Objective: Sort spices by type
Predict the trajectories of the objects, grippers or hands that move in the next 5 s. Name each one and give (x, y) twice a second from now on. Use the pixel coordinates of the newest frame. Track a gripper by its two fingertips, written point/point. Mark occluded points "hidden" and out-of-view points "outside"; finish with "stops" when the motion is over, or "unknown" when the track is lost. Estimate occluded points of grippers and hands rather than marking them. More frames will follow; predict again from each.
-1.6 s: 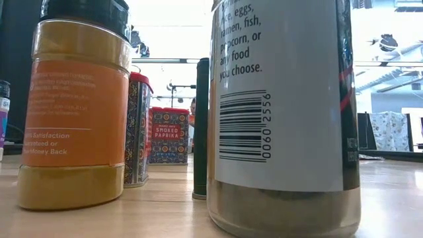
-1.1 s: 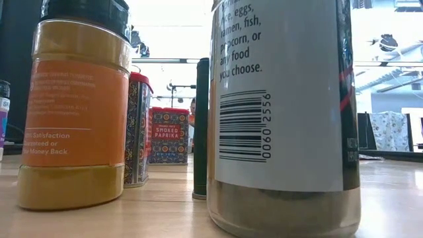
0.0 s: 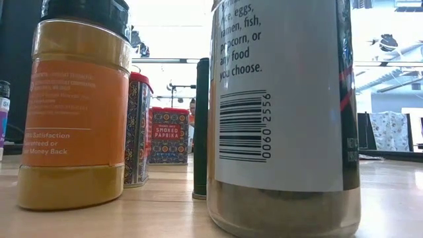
right gripper: outside (415, 74)/(422, 81) (380, 76)/(398, 84) (377, 87)/(382, 87) outside outside outside outside outside outside outside

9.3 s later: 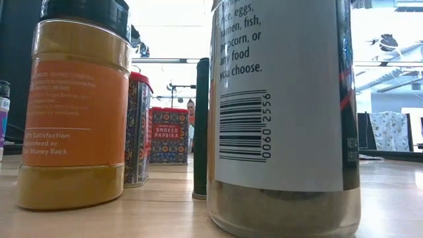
left gripper: (139, 36)/(135, 38) (139, 37)/(135, 38) (139, 37)/(135, 39) (139, 38)/(135, 39) (140, 37)/(135, 38) outside outside outside outside (155, 27)/(152, 29) (175, 45)/(172, 47)
right gripper: outside outside outside outside outside outside outside (228, 106)/(254, 106) (231, 122)/(257, 122) (239, 120)/(266, 120) (249, 116)/(276, 116)

